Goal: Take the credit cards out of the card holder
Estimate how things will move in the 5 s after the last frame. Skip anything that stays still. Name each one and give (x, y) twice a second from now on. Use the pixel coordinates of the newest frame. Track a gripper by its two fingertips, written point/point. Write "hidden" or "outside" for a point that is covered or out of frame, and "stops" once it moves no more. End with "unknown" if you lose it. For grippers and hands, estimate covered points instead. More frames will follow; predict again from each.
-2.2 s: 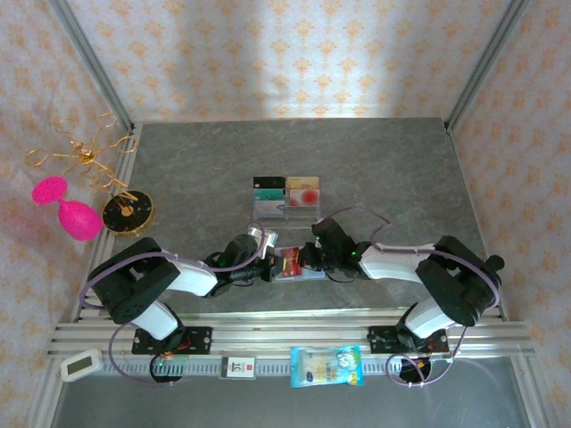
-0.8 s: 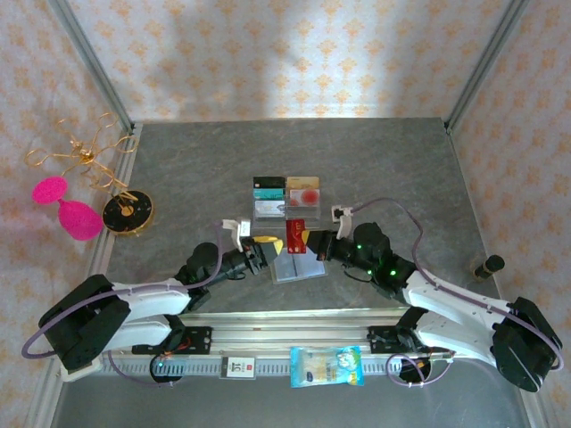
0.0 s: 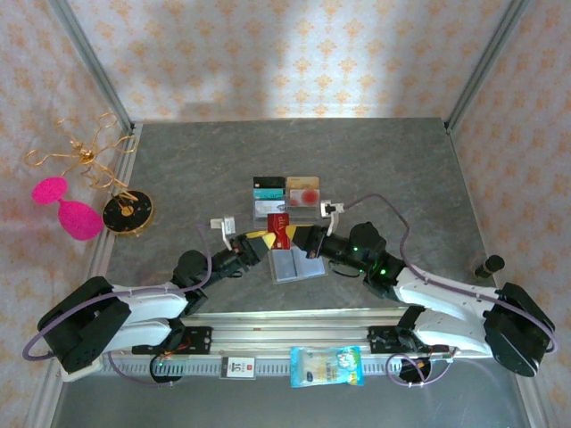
red credit card: (278, 231) (284, 219) (289, 207) (298, 208) (305, 210) (305, 204) stops
robot's left gripper: (273, 233)/(274, 235) (275, 234)/(275, 235) (277, 221)/(277, 221) (299, 204)/(299, 204) (294, 208)/(294, 208) (296, 202)/(296, 202) (296, 201)/(296, 201) (297, 207)/(297, 207) (297, 199)/(298, 205) (287, 182)/(292, 188) (250, 229)/(255, 230)
robot's right gripper: (288, 228)/(288, 228) (288, 222)/(288, 222) (302, 218)/(305, 218) (340, 217)/(343, 218) (353, 217)/(356, 219) (352, 215)/(355, 217) (352, 214)/(355, 216) (352, 214)/(355, 216) (347, 214)/(356, 219) (319, 238)/(330, 239) (282, 264)/(295, 260)

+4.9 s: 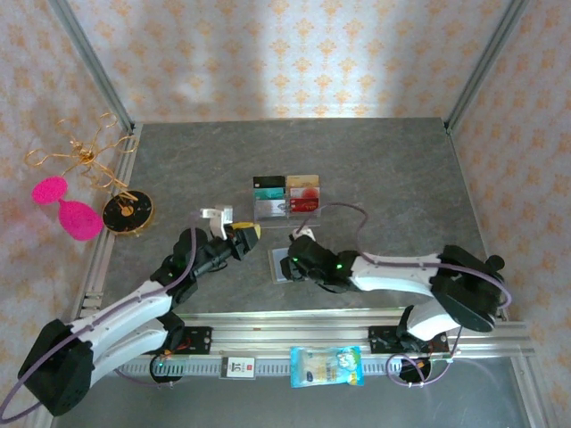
robot's left gripper: (253, 224)/(259, 226) (244, 236)/(250, 237) (261, 256)/(261, 256) (277, 261)/(277, 261) (303, 267)/(303, 267) (273, 261)/(273, 261) (269, 265)/(269, 265) stops
robot's right gripper: (286, 263)/(299, 259) (279, 263)/(287, 259) (282, 263)/(282, 263) (280, 260)/(290, 259) (300, 253)/(311, 254) (280, 253)/(285, 253) (281, 260)/(285, 260) (287, 263)/(291, 264) (288, 264)/(288, 264) (296, 265)/(296, 265) (290, 269)/(292, 270)

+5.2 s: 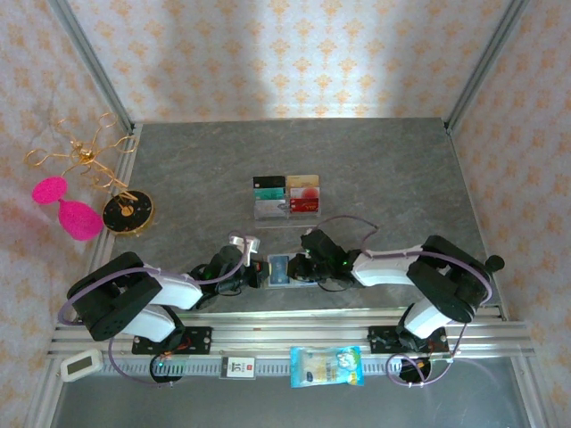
blue credit card: (279, 270) (278, 269) (285, 267) (287, 267) (289, 267) (291, 266) (299, 264) (303, 249) (293, 223) (281, 214) (268, 216)
robot's left gripper: (271, 266)/(271, 266) (270, 265)/(270, 265) (268, 268)/(268, 268) (279, 261)/(279, 261) (280, 265)/(280, 265) (282, 264)/(282, 264) (282, 264)/(282, 264) (279, 250)/(279, 250) (259, 231)/(266, 235) (261, 226)/(264, 230) (260, 224)/(261, 227)
robot's right gripper: (288, 271)/(291, 271) (288, 270)/(288, 270) (296, 268)/(296, 268) (295, 267)/(299, 268) (294, 257)/(300, 258) (293, 261)/(298, 262) (304, 260)/(304, 260) (309, 246)/(309, 246) (302, 218)/(302, 218) (289, 213)/(289, 213) (279, 211)/(279, 211)

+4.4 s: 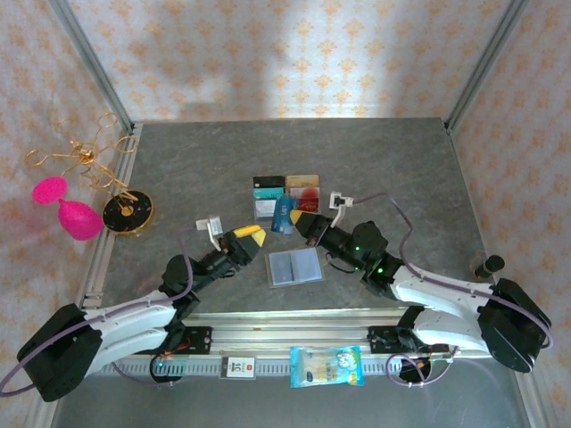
blue credit card: (284, 214) (271, 215) (277, 210) (294, 200) (305, 210) (310, 216) (306, 210) stops
robot's left gripper: (260, 227)/(264, 231) (260, 225)/(262, 228) (261, 224)/(261, 225) (279, 206)/(279, 206) (298, 214)/(298, 214) (305, 217)/(305, 217) (301, 212)/(301, 212) (302, 214)/(302, 214) (303, 213)/(303, 213) (302, 211)/(302, 211) (299, 203)/(301, 208)
robot's right gripper: (293, 212)/(293, 212) (280, 210)/(280, 210) (274, 213)/(274, 213) (320, 196)/(320, 196) (352, 212)/(352, 212) (353, 213)/(353, 213) (352, 212)/(352, 212) (353, 212)/(353, 212) (352, 212)/(352, 212) (351, 213)/(351, 213) (344, 213)/(352, 217)

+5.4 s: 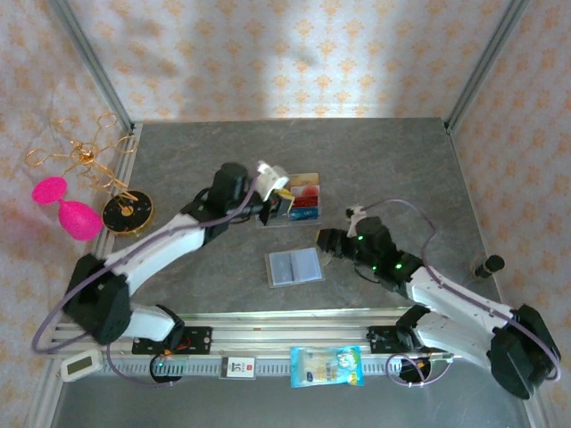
card holder with clear sleeves: (295, 267) (295, 267) (294, 267) (286, 271) (282, 273) (282, 273) (282, 273) (282, 273) (283, 272) stops
blue credit card: hidden hidden hidden hidden (269, 274) (269, 275) (269, 274) (269, 273) (273, 272) (280, 270) (281, 271)
robot's left gripper: (290, 195)/(293, 199) (250, 227)/(256, 230) (244, 232)/(249, 234) (261, 253)/(261, 253) (280, 264)/(280, 264) (299, 263)/(299, 263) (266, 265)/(266, 265) (261, 270)/(261, 270) (263, 268)/(263, 268) (263, 268)/(263, 268) (273, 267)/(273, 267)
robot's right gripper: (319, 234)/(329, 235) (275, 268)/(287, 263) (274, 266)/(280, 263) (280, 264)/(280, 264) (281, 257)/(291, 257) (297, 254)/(305, 255) (276, 258)/(278, 257) (276, 265)/(279, 265) (280, 265)/(280, 265) (290, 264)/(290, 264) (286, 265)/(292, 266)

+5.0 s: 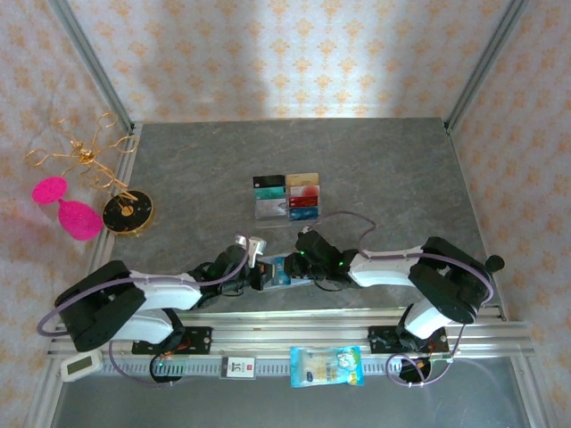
blue credit card: (281, 271) (280, 269) (294, 246) (297, 225) (291, 217) (285, 217) (276, 217) (267, 207) (295, 211) (307, 215) (308, 212)
robot's left gripper: (273, 267)/(273, 267) (277, 268)/(277, 268) (277, 254)/(279, 255) (271, 229)/(277, 233) (271, 225)/(273, 227) (276, 228)/(277, 228) (272, 226)/(272, 226) (264, 215)/(264, 215) (300, 200)/(300, 200) (298, 216)/(298, 216) (302, 213)/(302, 213)
robot's right gripper: (286, 265)/(292, 266) (286, 265)/(287, 265) (306, 246)/(306, 246) (303, 220)/(303, 220) (297, 213)/(297, 213) (291, 214)/(291, 214) (284, 216)/(284, 216) (293, 210)/(298, 210) (336, 212)/(341, 214) (342, 215)/(347, 217) (343, 216)/(347, 218)

